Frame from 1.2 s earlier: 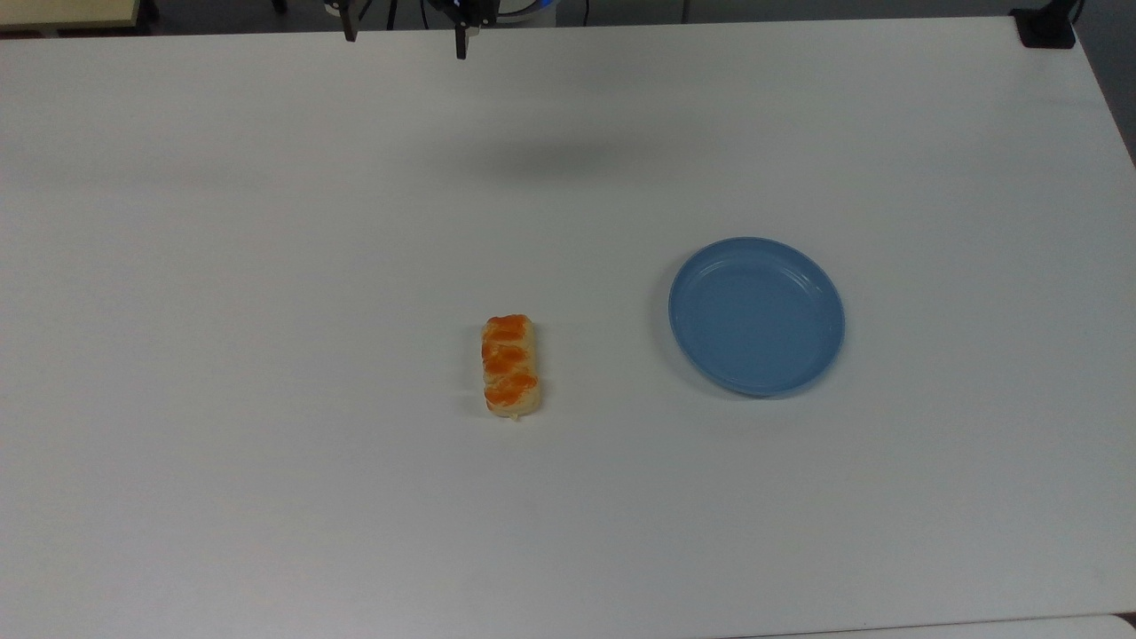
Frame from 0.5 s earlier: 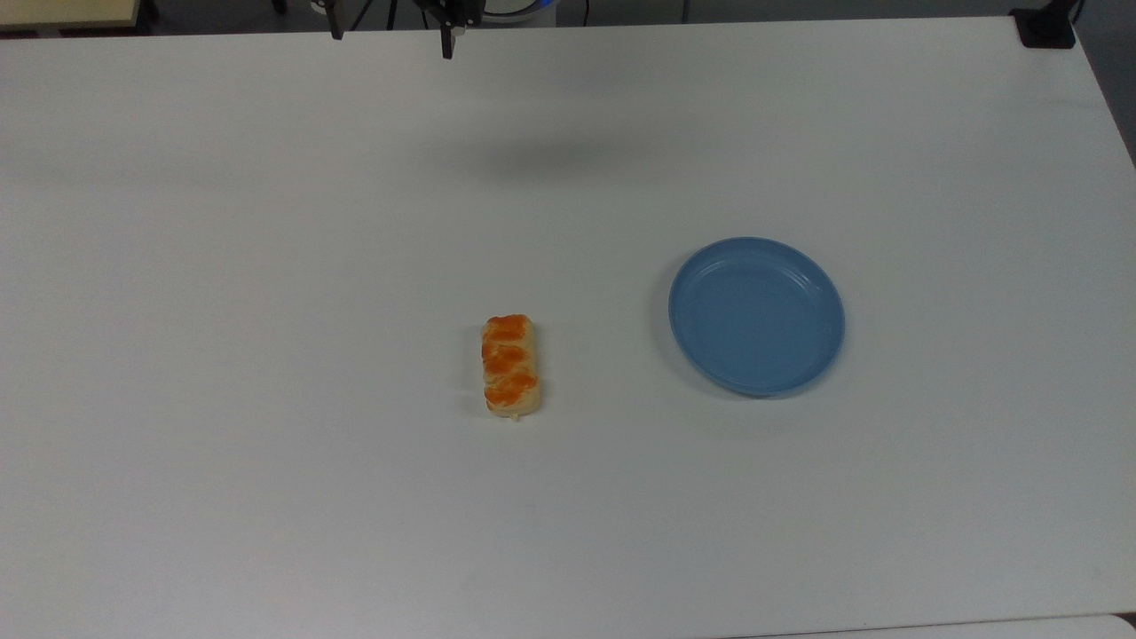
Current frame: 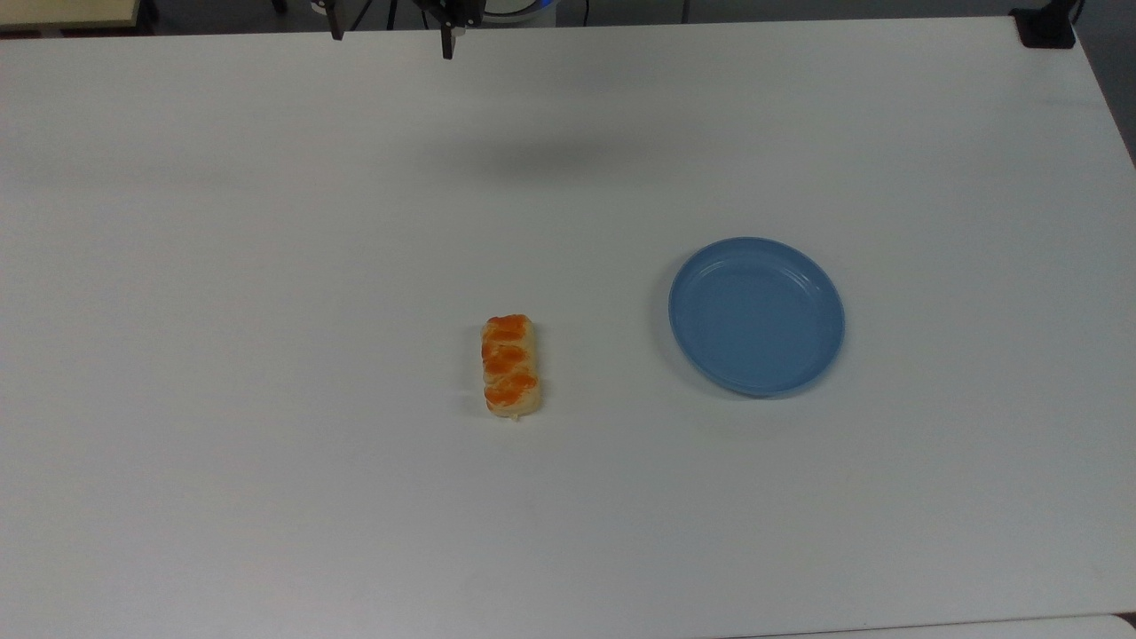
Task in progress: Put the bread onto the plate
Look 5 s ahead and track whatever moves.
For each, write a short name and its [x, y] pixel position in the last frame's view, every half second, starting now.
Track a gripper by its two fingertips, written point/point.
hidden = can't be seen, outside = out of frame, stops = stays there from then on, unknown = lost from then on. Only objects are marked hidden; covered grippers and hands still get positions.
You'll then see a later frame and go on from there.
golden bread roll: [511, 366] [511, 366] [511, 366] [511, 366] [511, 366] [512, 370] [574, 348] [657, 314] [721, 292] [749, 299] [754, 307]
gripper: [346, 34]/[446, 52] [348, 47]/[448, 62] [380, 138]/[475, 146] [432, 255]/[519, 261] [475, 338]/[554, 344] [486, 370]/[539, 373] [538, 369]/[572, 369] [649, 315]/[683, 313] [703, 297]/[737, 295] [736, 309]/[771, 307] [729, 317]/[777, 315]

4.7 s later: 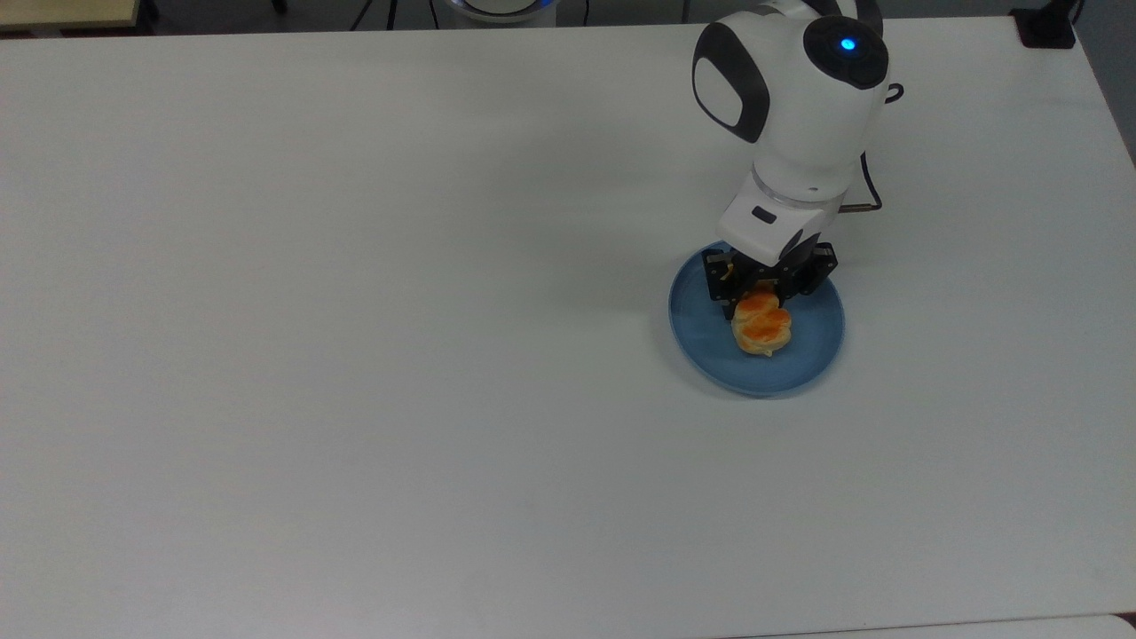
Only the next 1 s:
gripper: [736, 314]/[775, 312] [723, 316]/[792, 313] [678, 302]/[761, 303]

